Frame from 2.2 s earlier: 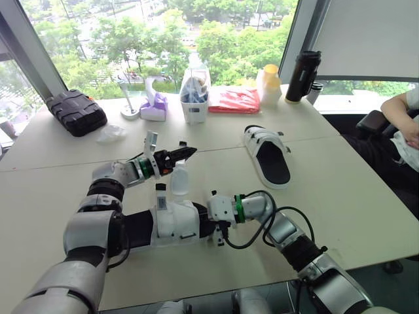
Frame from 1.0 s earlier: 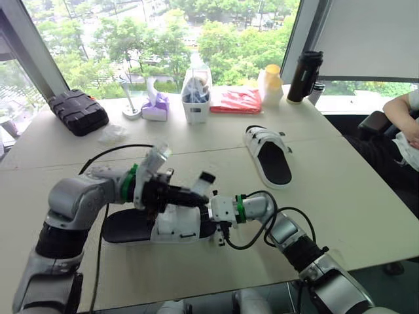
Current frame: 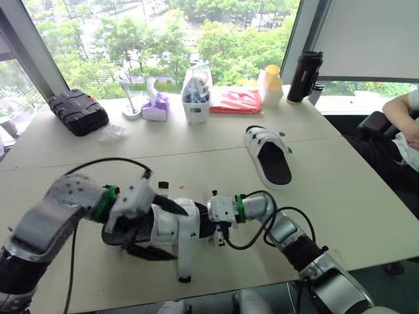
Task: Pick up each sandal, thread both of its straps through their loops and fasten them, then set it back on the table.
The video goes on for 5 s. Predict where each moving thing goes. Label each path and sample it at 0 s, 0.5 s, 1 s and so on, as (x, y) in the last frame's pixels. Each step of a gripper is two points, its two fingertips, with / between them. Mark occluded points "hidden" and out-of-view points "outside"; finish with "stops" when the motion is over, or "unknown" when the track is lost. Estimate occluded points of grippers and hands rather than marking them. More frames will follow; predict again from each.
left gripper: (189, 215)/(178, 258) (152, 263)/(154, 289) (179, 264)/(178, 278) (200, 265)/(198, 268) (195, 240)/(193, 243) (189, 210)/(187, 211) (194, 212)/(192, 213) (196, 213)/(194, 214) (197, 214)/(195, 215) stops

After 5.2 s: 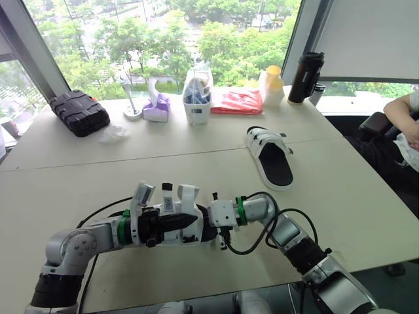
left gripper: (198, 217)/(196, 218) (199, 219)/(197, 220) (200, 218)/(198, 220) (201, 217)/(199, 219) (200, 219)/(198, 221) (199, 220)/(197, 222) (196, 224)/(196, 233) (191, 229)/(196, 251) (187, 234)/(196, 268) (166, 234)/(175, 272) (175, 248)/(185, 285)

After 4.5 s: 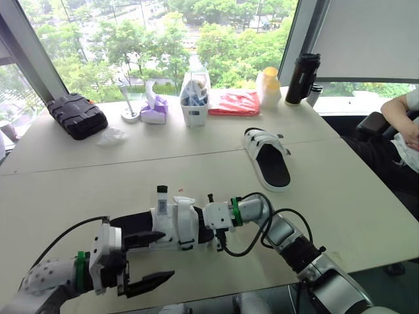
left gripper: (166, 234)/(175, 272) (175, 248)/(185, 285) (187, 245)/(200, 277) (194, 251)/(196, 254) (190, 296)/(191, 299) (182, 299)/(183, 302) (185, 258)/(187, 263) (188, 217)/(192, 224) (182, 176)/(191, 184) (181, 186)/(190, 203) (191, 198)/(192, 201)

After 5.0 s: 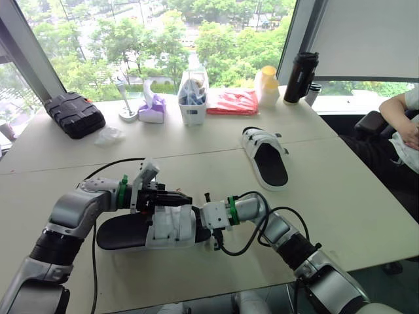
white sandal with black insole: (156, 227) (156, 226) (156, 224) (157, 224) (157, 224) (157, 226) (162, 225) (163, 224) (164, 224) (163, 204) (161, 171)
left gripper: (191, 198)/(192, 201) (193, 185)/(193, 188) (190, 183)/(190, 186) (184, 184)/(185, 186) (186, 190)/(186, 193) (170, 180)/(180, 200) (151, 178)/(163, 194) (145, 192)/(151, 199) (162, 208)/(165, 210) (170, 187)/(172, 189) (166, 146)/(168, 148)
right gripper: (180, 219)/(180, 222) (180, 218)/(180, 221) (181, 218)/(181, 220) (181, 218)/(181, 220) (181, 218)/(181, 220) (182, 218)/(182, 220) (189, 215)/(189, 217) (212, 206)/(212, 208) (223, 197)/(223, 199) (221, 194)/(221, 196) (217, 192)/(217, 194)

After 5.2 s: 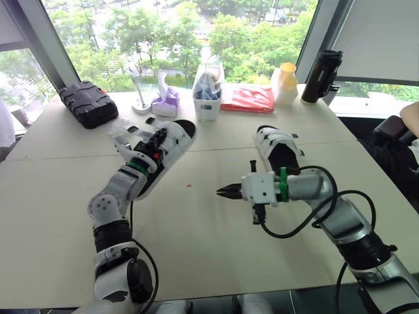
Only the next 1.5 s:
white sandal with black insole: (160, 158) (150, 162) stops
left gripper: (164, 130)/(166, 132) (149, 131)/(152, 133) (148, 129)/(151, 132) (153, 145)/(157, 147)

